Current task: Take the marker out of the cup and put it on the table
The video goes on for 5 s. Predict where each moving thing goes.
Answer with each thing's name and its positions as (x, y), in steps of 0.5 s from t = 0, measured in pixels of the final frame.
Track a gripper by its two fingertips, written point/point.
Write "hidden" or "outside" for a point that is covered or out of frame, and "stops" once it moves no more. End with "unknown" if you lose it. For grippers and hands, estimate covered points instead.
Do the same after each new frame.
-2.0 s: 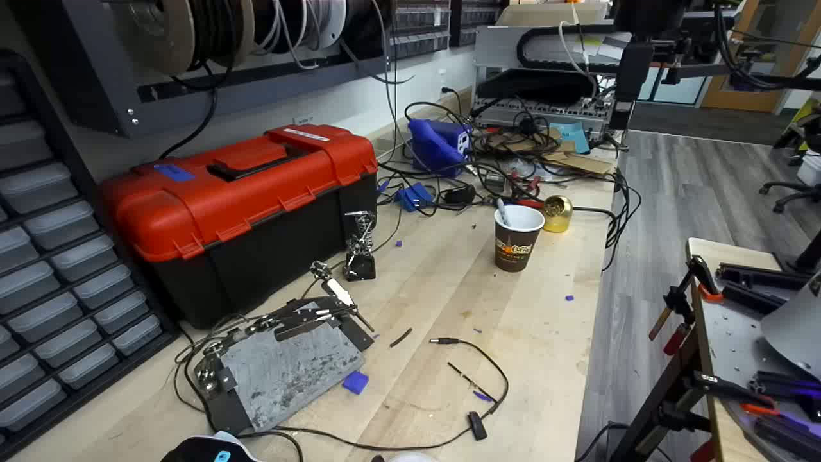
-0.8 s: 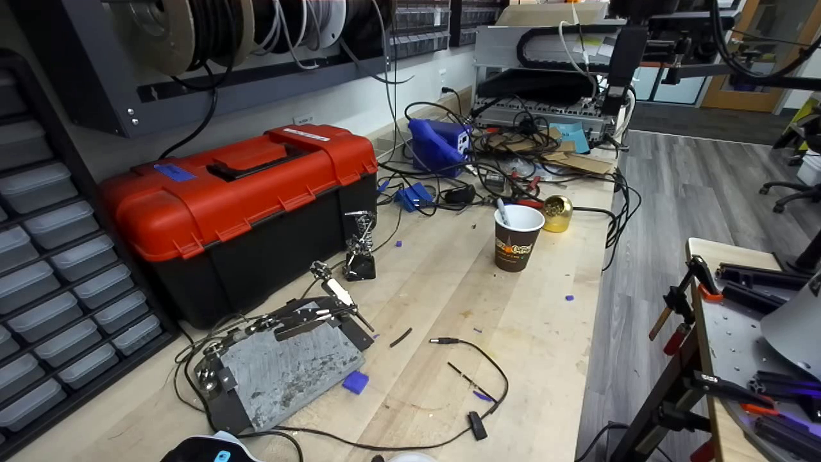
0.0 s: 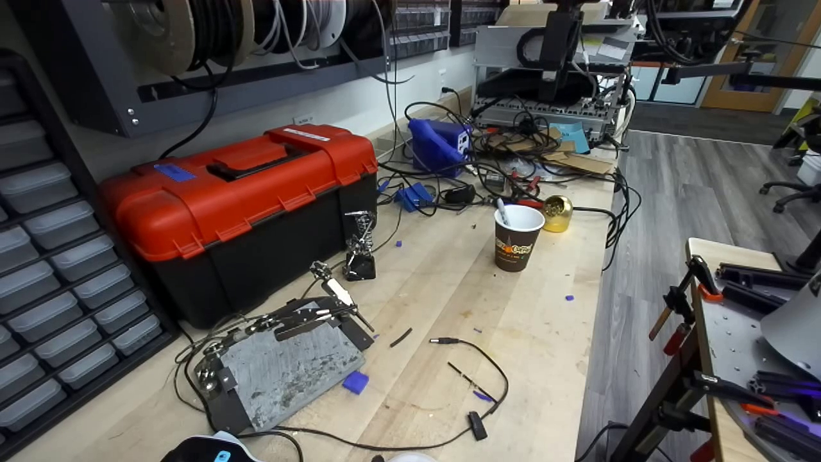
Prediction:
gripper: (556, 88)/(546, 98) (531, 100)/(519, 112) (517, 116)/(504, 128) (509, 138)/(495, 152) (509, 157)/(495, 171) (511, 170)/(496, 184) (513, 180)/(497, 194) (513, 184)/(497, 198) (512, 189)/(496, 202) stops

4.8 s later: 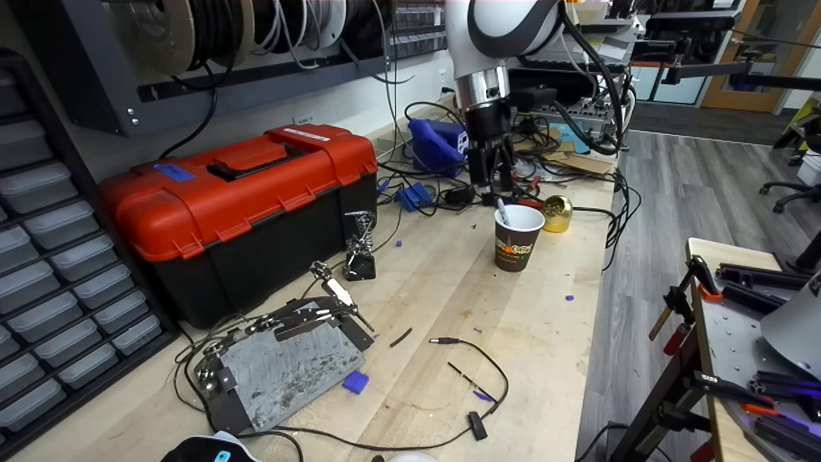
grey marker with black cap: (509, 231) (509, 231) (509, 230) (510, 228) (512, 220) (519, 203) (538, 165) (550, 144) (561, 124) (549, 132) (529, 155)
gripper: (507, 191)/(491, 205) (507, 195)/(491, 208) (507, 201)/(494, 212) (503, 203)/(499, 206) (501, 195)/(500, 195) (510, 181)/(510, 181) (531, 135)/(531, 135) (555, 83)/(555, 83) (554, 76)/(554, 76) (531, 94)/(531, 94) (504, 120)/(504, 120)

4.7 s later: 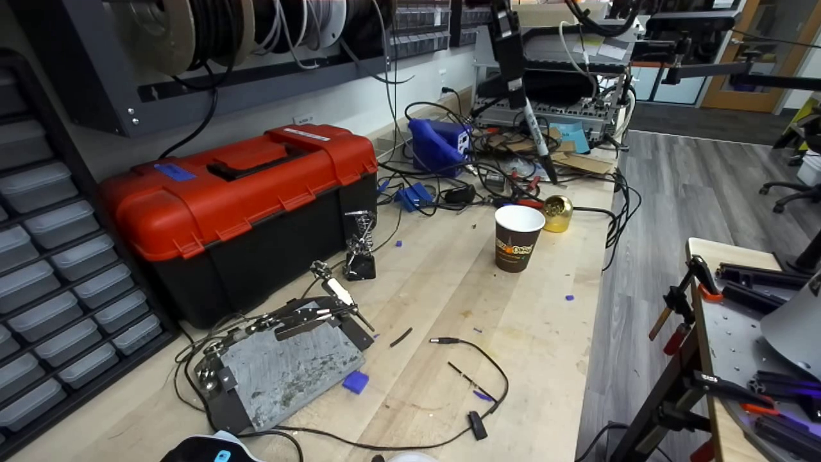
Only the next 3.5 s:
grey marker with black cap: (539, 140) (520, 168) (501, 197) (490, 226) (495, 257) (490, 277) (482, 292) (474, 307)
gripper: (517, 106)/(517, 106) (496, 128)/(496, 128) (476, 160)/(476, 160) (464, 202)/(464, 202) (468, 235)/(468, 236) (468, 251)/(467, 252) (463, 247)/(460, 261) (453, 237)/(440, 261)

